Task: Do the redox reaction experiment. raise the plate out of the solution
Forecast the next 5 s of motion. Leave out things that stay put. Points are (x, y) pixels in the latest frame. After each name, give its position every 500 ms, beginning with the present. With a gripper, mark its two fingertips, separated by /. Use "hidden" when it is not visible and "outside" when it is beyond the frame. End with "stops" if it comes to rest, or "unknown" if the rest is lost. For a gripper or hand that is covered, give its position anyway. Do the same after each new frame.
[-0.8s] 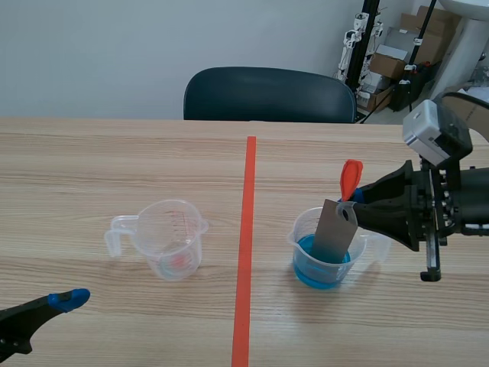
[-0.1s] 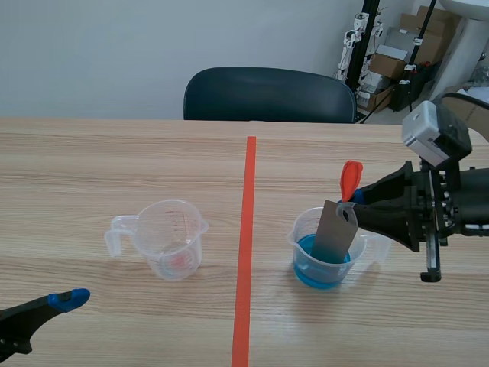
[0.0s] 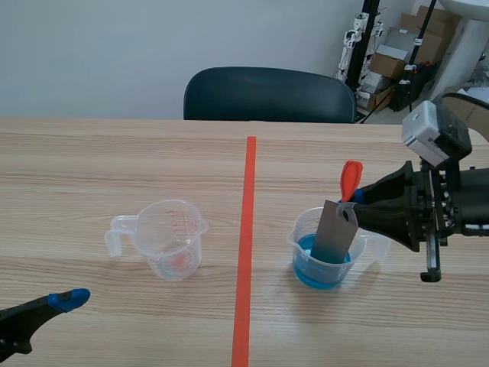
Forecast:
rectangular metal plate: (333, 236) (333, 234) (335, 208) (344, 183) (356, 160) (375, 139) (389, 119) (392, 113) (394, 107) (396, 100) (397, 95)
robot's left gripper: (83, 304)/outside (83, 304)/outside (83, 304)/outside (83, 304)/outside (1, 314)/(17, 348) outside outside (17, 122)/(17, 122) (79, 139)/(79, 139) (185, 133)/(185, 133) (249, 129)/(249, 129)
robot's right gripper: (346, 209)/(346, 208) (346, 207)/(346, 206) (353, 175)/(354, 174) (363, 144)/(364, 143) (387, 116)/(388, 115) (410, 88)/(410, 88) (429, 40)/(429, 40) (420, 57)/(420, 56) (427, 35)/(428, 34) (428, 40)/(428, 40) (428, 34)/(428, 34)

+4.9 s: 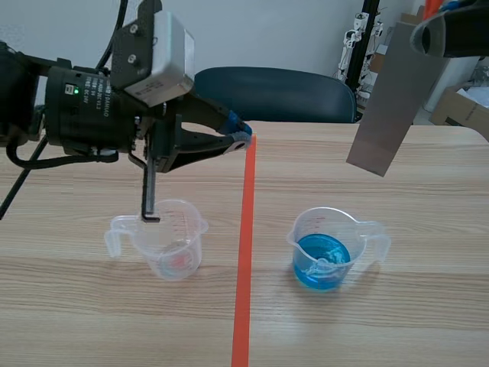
robot's left gripper: (242, 139)/(242, 139) (259, 125)/(259, 125) (275, 120)/(275, 120) (296, 124)/(296, 124) (298, 128)/(298, 128) stops

